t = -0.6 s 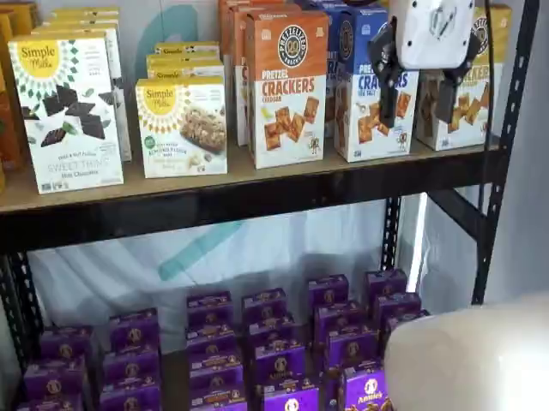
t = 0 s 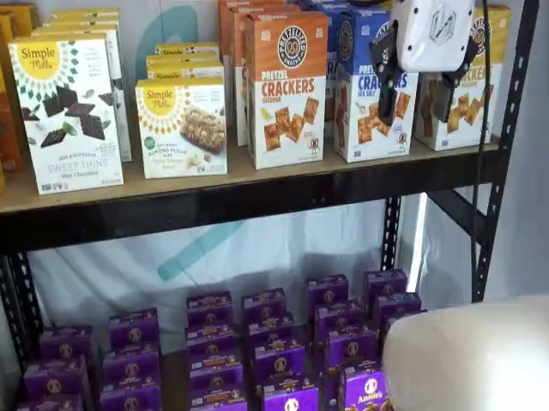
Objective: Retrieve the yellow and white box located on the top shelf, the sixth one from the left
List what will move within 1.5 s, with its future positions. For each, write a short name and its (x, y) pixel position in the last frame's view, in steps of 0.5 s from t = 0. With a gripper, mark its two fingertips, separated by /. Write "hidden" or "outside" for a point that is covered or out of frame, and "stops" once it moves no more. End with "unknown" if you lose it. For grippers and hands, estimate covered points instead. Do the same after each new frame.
white gripper with black fingers: (386, 124)/(441, 120) (409, 116)/(460, 109) (423, 96)/(467, 90) (431, 84)/(472, 79)

